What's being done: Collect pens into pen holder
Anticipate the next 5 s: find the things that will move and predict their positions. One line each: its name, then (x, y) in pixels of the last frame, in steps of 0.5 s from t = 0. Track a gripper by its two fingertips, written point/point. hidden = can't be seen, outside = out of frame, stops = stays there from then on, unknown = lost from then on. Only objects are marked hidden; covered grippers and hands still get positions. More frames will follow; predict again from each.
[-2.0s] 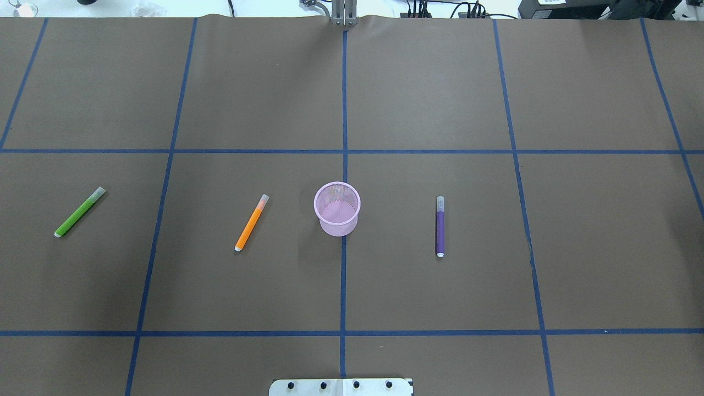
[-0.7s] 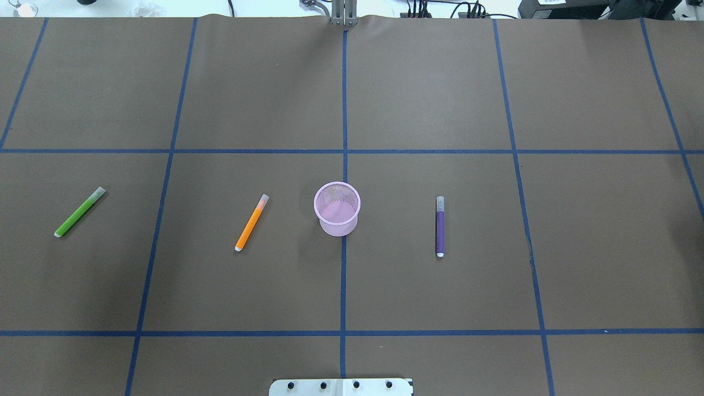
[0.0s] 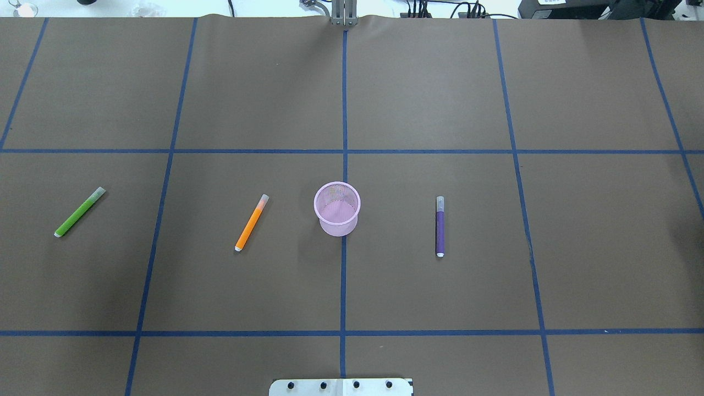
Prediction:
yellow pen: hidden hidden hidden hidden hidden (697, 180) (644, 165) (536, 148) (434, 141) (380, 136) (363, 155)
robot's left gripper: outside outside outside outside outside outside outside/(5, 133) (20, 123)/(54, 137) (33, 123)/(66, 137) (43, 127)/(75, 140) (43, 128)/(76, 141)
robot's right gripper: outside outside outside outside outside outside (645, 159)/(651, 157) (523, 139)/(530, 139) (430, 130)/(437, 130) (376, 130)/(384, 131) (358, 148)/(366, 149)

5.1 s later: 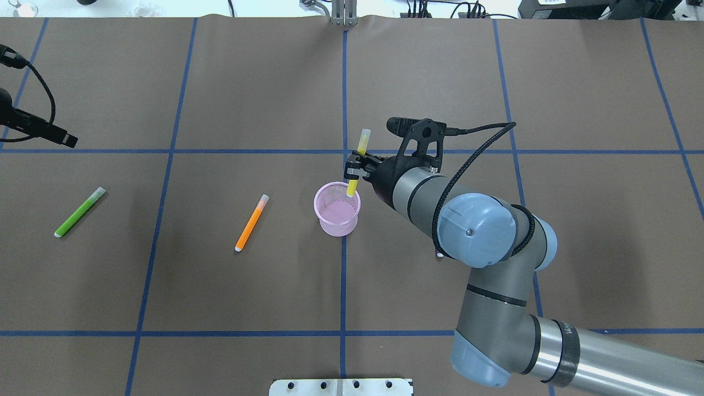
yellow pen: (359, 163) (347, 178) (337, 201) stops
robot's left gripper: (43, 128)/(76, 141) (44, 129)/(76, 142) (45, 131)/(77, 144) (63, 147)/(97, 159) (82, 170)/(109, 190) (75, 177)/(100, 199) (74, 182)/(98, 204) (73, 187)/(95, 207) (74, 188)/(96, 207) (76, 190)/(96, 207) (79, 190)/(98, 205)
robot's right gripper: (355, 155)/(363, 156) (341, 167)/(349, 167) (334, 168)/(350, 169) (333, 169)/(372, 170) (394, 155)/(430, 157) (456, 147)/(491, 147) (497, 144)/(531, 144) (519, 142)/(553, 142) stops

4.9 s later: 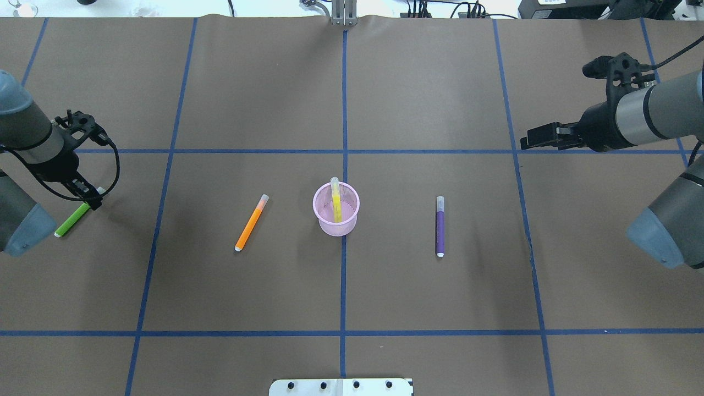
green pen: (79, 212) (79, 212) (90, 206) (103, 199) (129, 191) (212, 177) (294, 163) (328, 174) (341, 183) (345, 204) (345, 209)
robot's left gripper: (79, 189)/(98, 205) (80, 192)/(96, 206) (81, 196)/(95, 207) (91, 202)/(96, 206) (131, 175)/(136, 179) (218, 153)/(224, 158) (303, 144)/(310, 150) (331, 161)/(338, 167) (346, 164)/(353, 169) (345, 171)/(353, 178) (306, 147)/(337, 171)
robot's right gripper: (523, 145)/(557, 145) (523, 145)/(558, 146) (523, 145)/(558, 146) (523, 145)/(557, 145) (522, 141)/(557, 142) (524, 137)/(559, 138) (525, 133)/(562, 134) (525, 129)/(563, 130) (525, 129)/(563, 130) (524, 130)/(562, 132) (489, 142)/(526, 147)

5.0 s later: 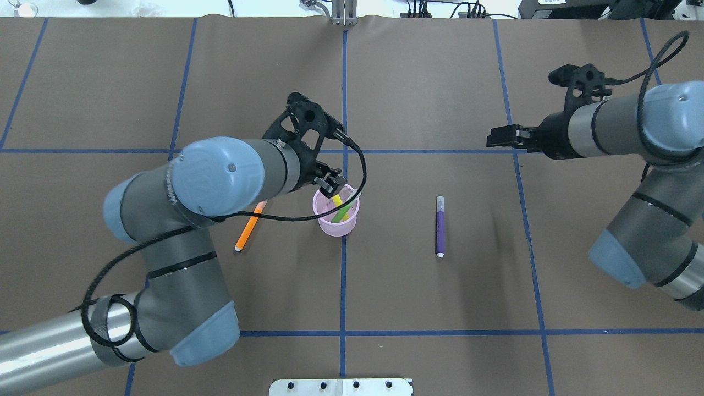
purple pen: (440, 227) (440, 227) (440, 227) (440, 227) (440, 227) (440, 227) (440, 227) (440, 227) (440, 227) (426, 209) (409, 188)
robot's left gripper: (304, 146)/(336, 171) (224, 112)/(258, 132) (171, 105)/(209, 117) (150, 101)/(190, 110) stops
robot's right gripper: (487, 143)/(525, 148) (429, 189)/(466, 201) (429, 201)/(465, 204) (436, 196)/(467, 196) (436, 202)/(466, 203) (432, 212)/(462, 212) (431, 215)/(461, 217) (428, 221)/(459, 223) (431, 227)/(452, 228) (437, 228)/(444, 228) (411, 203)/(419, 204)

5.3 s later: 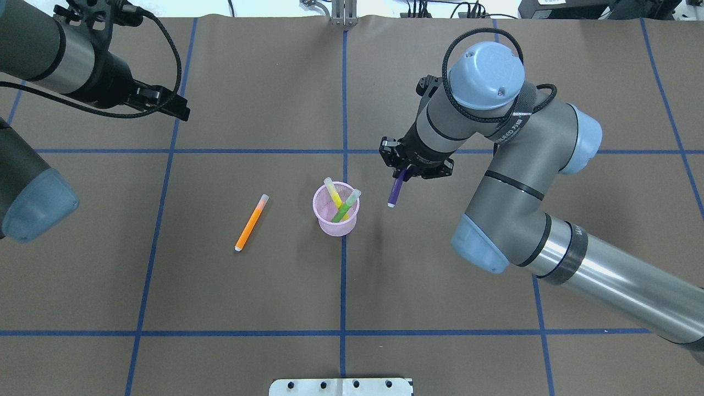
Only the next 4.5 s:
purple pen: (400, 177) (379, 183) (358, 188) (342, 200) (341, 207) stops
robot's left gripper: (148, 104)/(188, 114) (144, 107)/(184, 116) (142, 110)/(181, 119) (139, 113)/(181, 122) (143, 116)/(186, 126) (189, 144)/(227, 157) (216, 188)/(241, 203) (226, 191)/(250, 206) (228, 194)/(251, 208) (242, 193)/(263, 206)
robot's right gripper: (397, 176)/(404, 179) (354, 166)/(362, 170) (341, 181)/(348, 184) (340, 188)/(349, 191) (330, 182)/(362, 193) (365, 151)/(409, 165) (427, 142)/(471, 148) (452, 138)/(496, 142) (473, 139)/(516, 142) (479, 141)/(522, 144)

